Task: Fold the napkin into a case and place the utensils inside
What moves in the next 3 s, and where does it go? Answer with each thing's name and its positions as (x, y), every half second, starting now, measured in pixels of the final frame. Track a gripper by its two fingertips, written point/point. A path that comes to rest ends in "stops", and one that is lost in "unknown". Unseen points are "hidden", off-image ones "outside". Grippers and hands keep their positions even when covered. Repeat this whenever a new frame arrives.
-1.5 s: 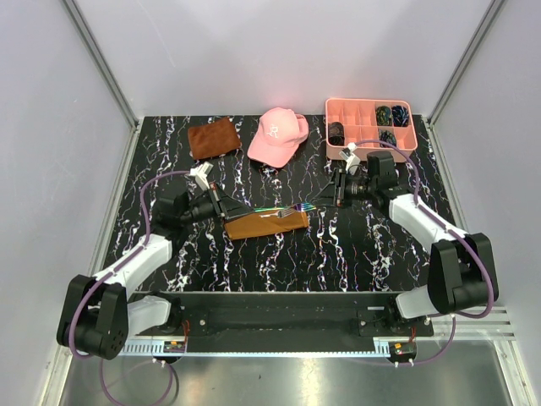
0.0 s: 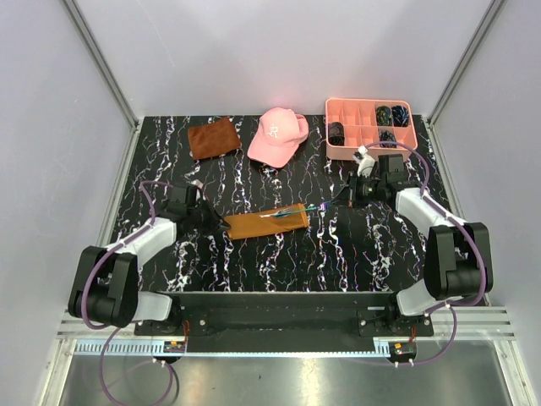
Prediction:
iridescent fork: (303, 210) (300, 213) (293, 216) (279, 221) (269, 225) stops
robot's left gripper: (229, 226)/(229, 226) (228, 229)/(228, 229) (228, 233)/(228, 233) (231, 234)/(231, 234) (231, 236)/(231, 236) (230, 235)/(231, 235) (223, 220)/(234, 215)
robot's right gripper: (331, 204)/(331, 204) (330, 208)/(330, 208) (318, 210)/(318, 210) (302, 215)/(302, 215) (291, 220)/(291, 220) (285, 219)/(289, 220) (291, 198)/(313, 201)

